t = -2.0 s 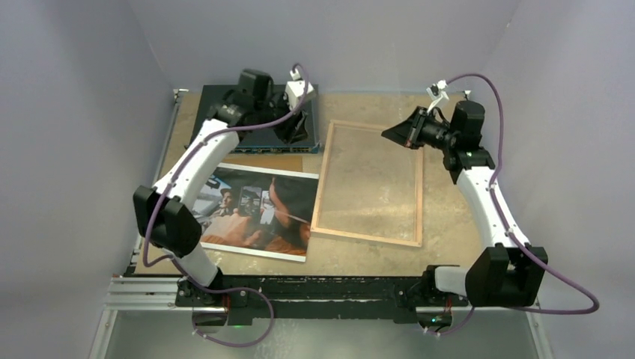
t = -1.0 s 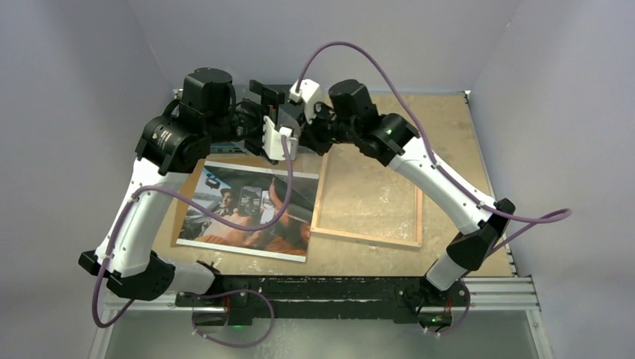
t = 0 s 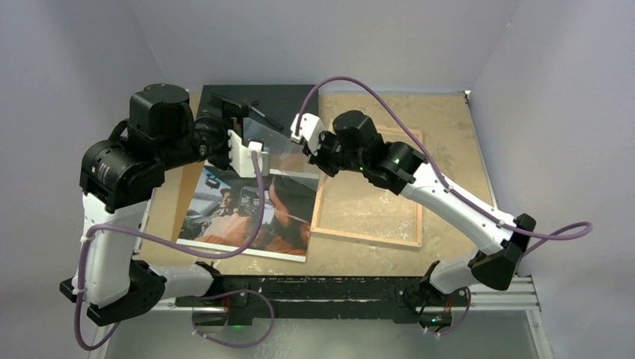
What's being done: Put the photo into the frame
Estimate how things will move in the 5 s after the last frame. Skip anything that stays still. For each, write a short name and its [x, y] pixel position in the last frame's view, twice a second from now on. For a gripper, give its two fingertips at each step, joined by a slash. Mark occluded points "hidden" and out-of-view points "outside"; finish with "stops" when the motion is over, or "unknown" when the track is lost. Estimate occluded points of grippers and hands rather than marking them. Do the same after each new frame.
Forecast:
clear glass sheet: [282, 147] [285, 155] [288, 152] [296, 138] [310, 92] [326, 47] [327, 60] [314, 80] [316, 97] [329, 114] [333, 122]
robot's left gripper: [247, 102]/[247, 140] [264, 116]/[262, 145] [263, 138]/[263, 140] [269, 145]/[269, 146] [281, 86]/[282, 87] [282, 44]/[283, 45] [284, 46]/[285, 47] [276, 44]/[277, 45] [247, 58]/[268, 70] [233, 80]/[265, 93] [247, 105]/[261, 119]
robot's right gripper: [309, 157]/[309, 157] [304, 163]/[304, 163] [305, 149]/[305, 149] [322, 132]/[349, 103] [347, 101]/[373, 92] [338, 109]/[343, 111] [337, 96]/[332, 105] [337, 76]/[332, 80] [342, 82]/[342, 82] [358, 100]/[358, 100] [367, 118]/[367, 118]

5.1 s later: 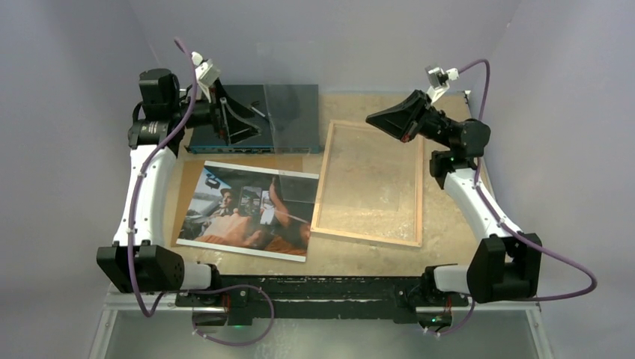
clear glass sheet: [333, 123] [339, 115] [337, 113] [335, 111] [333, 112] [326, 115] [310, 113] [310, 110] [310, 106] [330, 136] [348, 157]
robot's left gripper: [254, 112]/[262, 129] [264, 117]/[267, 139] [279, 118]/[283, 136] [285, 114]/[286, 120] [287, 115]/[287, 115] [275, 104]/[275, 104] [266, 79]/[266, 80] [259, 64]/[259, 64] [252, 65]/[252, 65] [239, 124]/[259, 121] [238, 137]/[263, 143]
robot's right gripper: [368, 117]/[368, 117] [375, 107]/[375, 107] [372, 103]/[372, 103] [368, 102]/[368, 102] [368, 106]/[360, 105] [377, 120]/[370, 121] [369, 127]/[363, 130] [347, 130]/[341, 128] [344, 117]/[344, 117] [379, 130]/[379, 130] [389, 156]/[389, 156]

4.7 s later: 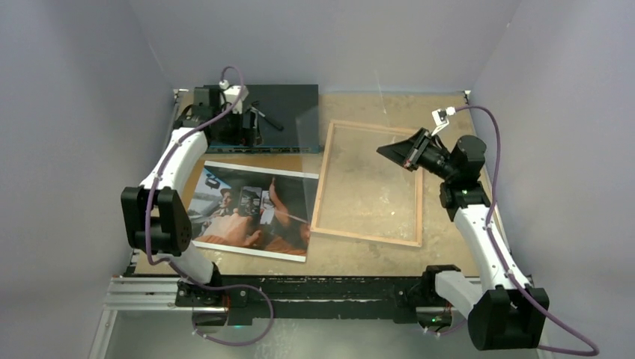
clear glass sheet: [343, 156] [352, 158] [362, 160] [369, 162] [370, 165] [371, 168] [371, 171] stops
robot's left gripper: [237, 138]/[262, 141] [247, 138]/[272, 145] [289, 165]/[304, 169] [306, 175]/[313, 176] [314, 180]/[320, 182] [316, 186]/[318, 186] stops
robot's right gripper: [379, 148]/[379, 148] [397, 154]/[397, 154] [404, 157]/[404, 157] [404, 153]/[404, 153] [404, 158]/[404, 158] [406, 158]/[406, 158] [406, 162]/[406, 162] stops

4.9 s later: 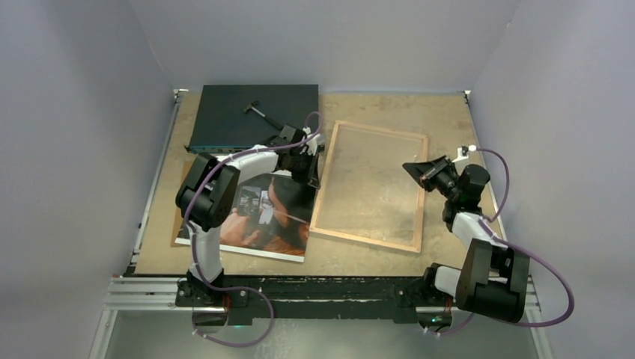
robot's right gripper: [403, 164]/[403, 164] [404, 168]/[404, 168] [405, 171]/[405, 171] [407, 178]/[407, 178] [405, 174]/[405, 174] [404, 172]/[404, 172] [395, 172]/[404, 179] [392, 179]/[409, 188] [395, 184]/[417, 196] stops

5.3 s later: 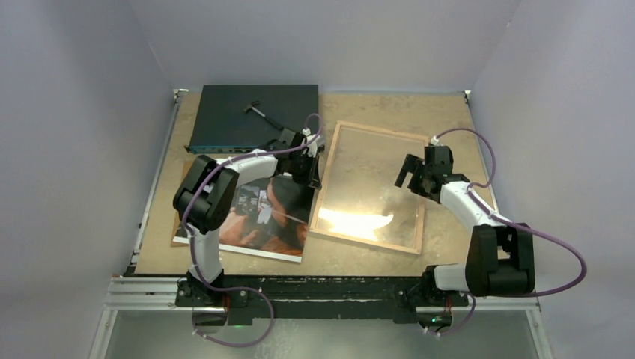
robot's left gripper: [321, 187]/[321, 187] [321, 187]/[321, 188] [321, 188]/[321, 188] [321, 189]/[321, 189] [319, 190]/[321, 191] [259, 128]/[281, 133] [201, 145]/[222, 153] [202, 187]/[220, 196] [199, 187]/[216, 197] [199, 190]/[214, 199] [197, 198]/[209, 207]
robot's right gripper: [398, 183]/[423, 193] [396, 180]/[421, 189] [413, 163]/[434, 175] [412, 163]/[429, 173] [411, 144]/[431, 157] [329, 125]/[356, 126] [293, 160]/[314, 154] [294, 171]/[311, 164] [295, 177]/[312, 168] [298, 183]/[311, 177] [302, 185]/[312, 180]

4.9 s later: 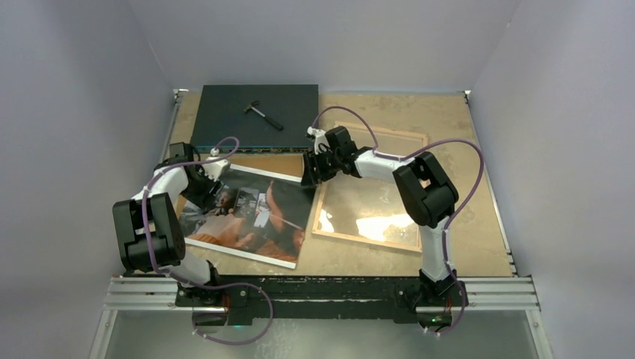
printed photo: [247, 213] [246, 215] [246, 215] [246, 215] [260, 193] [294, 149] [308, 125] [315, 112] [314, 106] stops
robot's left gripper: [197, 198]/[209, 207] [198, 200]/[209, 207] [200, 200]/[209, 207] [201, 198]/[211, 206] [207, 140]/[227, 158] [237, 150]/[249, 182] [258, 171]/[262, 197] [273, 152]/[288, 183] [281, 148]/[300, 180] [286, 149]/[306, 176] [284, 141]/[295, 151]
robot's right gripper: [302, 183]/[312, 179] [300, 185]/[308, 182] [301, 187]/[308, 184] [305, 185]/[305, 185] [303, 157]/[303, 157] [333, 106]/[333, 106] [332, 86]/[332, 86] [338, 56]/[338, 56] [333, 52]/[333, 52] [332, 51]/[332, 51] [334, 57]/[334, 57]

